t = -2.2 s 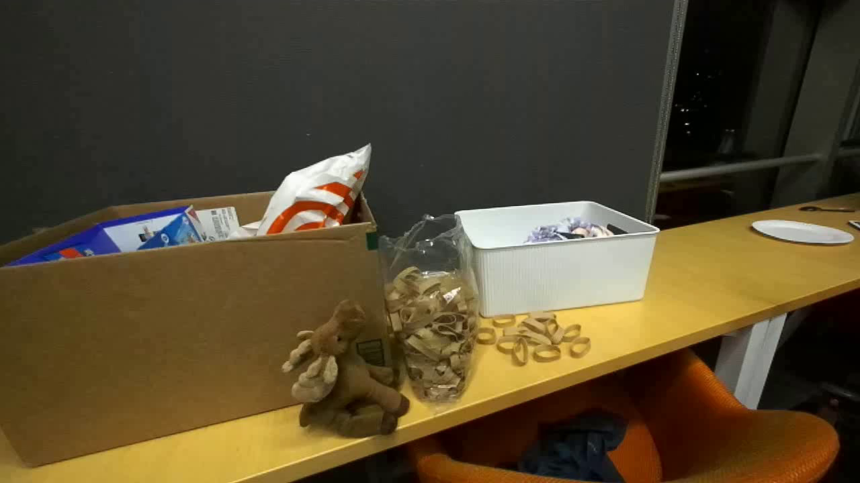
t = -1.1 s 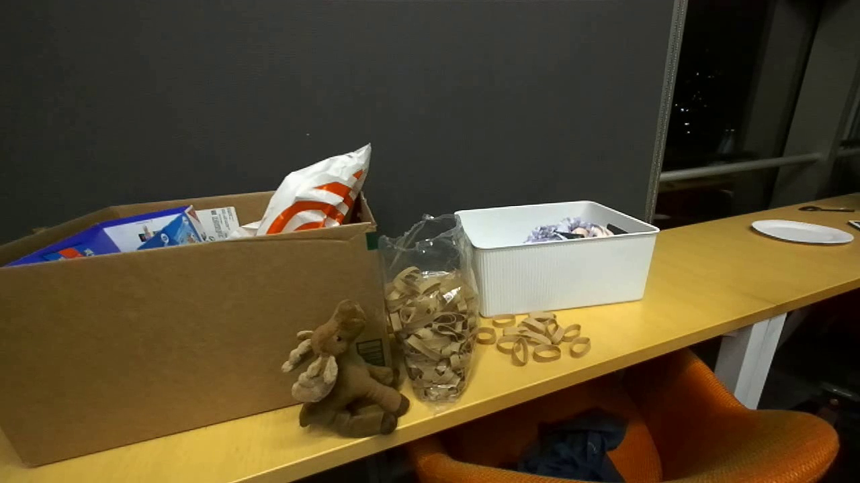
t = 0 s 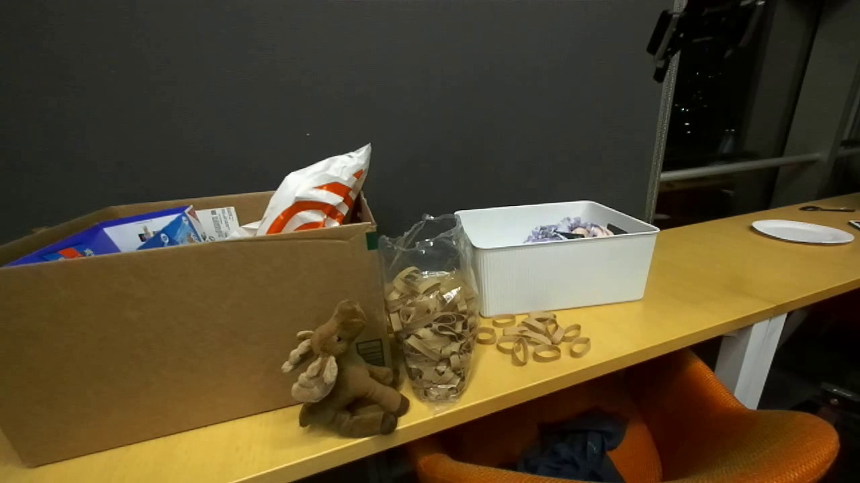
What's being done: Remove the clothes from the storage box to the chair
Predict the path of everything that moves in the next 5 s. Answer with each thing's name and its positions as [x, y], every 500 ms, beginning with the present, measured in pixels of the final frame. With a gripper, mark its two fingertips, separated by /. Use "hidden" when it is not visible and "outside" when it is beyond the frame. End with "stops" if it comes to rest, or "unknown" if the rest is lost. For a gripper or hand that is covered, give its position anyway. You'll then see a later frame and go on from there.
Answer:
pale pink garment: [589, 244] [589, 244] [589, 244] [589, 244] [589, 244] [589, 244] [589, 244] [592, 237] [604, 207] [606, 147] [593, 143]
gripper: [710, 73]/[661, 81] [653, 127]/[611, 132] [628, 171]/[592, 176] [624, 190]/[589, 196] [626, 206]/[592, 213] [623, 233]/[590, 241] [598, 241]/[580, 245] [589, 234]/[586, 235] [606, 173]/[602, 173] [611, 64]/[606, 65] outside

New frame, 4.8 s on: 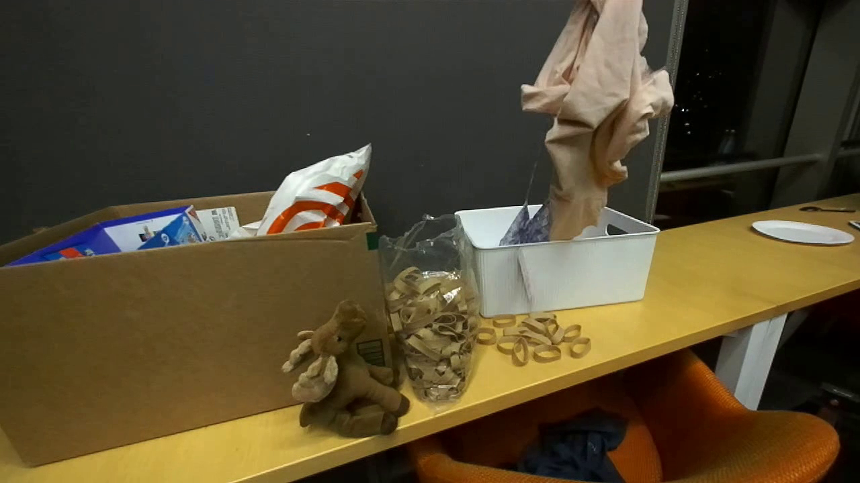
pale pink garment: [597, 105] [587, 199] [576, 294] [568, 388] [583, 467] stops
purple checkered garment: [540, 239] [543, 245] [546, 252] stops
gripper: outside [597, 45]/[591, 46] [605, 219]/[600, 221] [573, 297]/[568, 301] [650, 342]/[633, 376] [632, 202]/[595, 231] [627, 131]/[587, 140] [612, 155]/[577, 164] [593, 213]/[561, 221] [586, 241]/[555, 249] [586, 264]/[564, 269]

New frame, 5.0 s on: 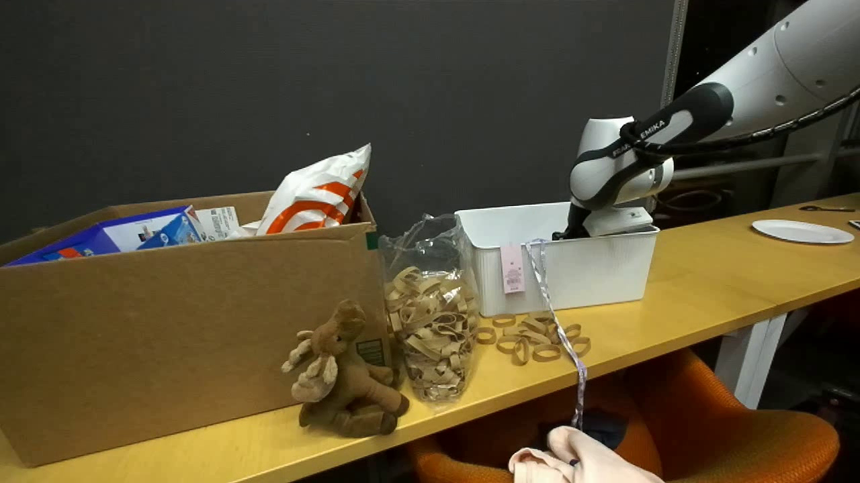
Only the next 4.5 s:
purple checkered garment: [548, 258] [553, 255] [562, 237] [563, 219] [562, 201] [563, 211] [578, 320] [602, 446] [570, 457] [570, 457]
gripper: [586, 264]/[564, 269] [575, 258]/[571, 259] [573, 226]/[571, 226] [581, 157]/[578, 157] [572, 121]/[568, 122] [571, 176]/[567, 178] [598, 302]/[594, 307] [663, 381]/[654, 413] [637, 207]/[594, 251] [644, 98]/[593, 118]

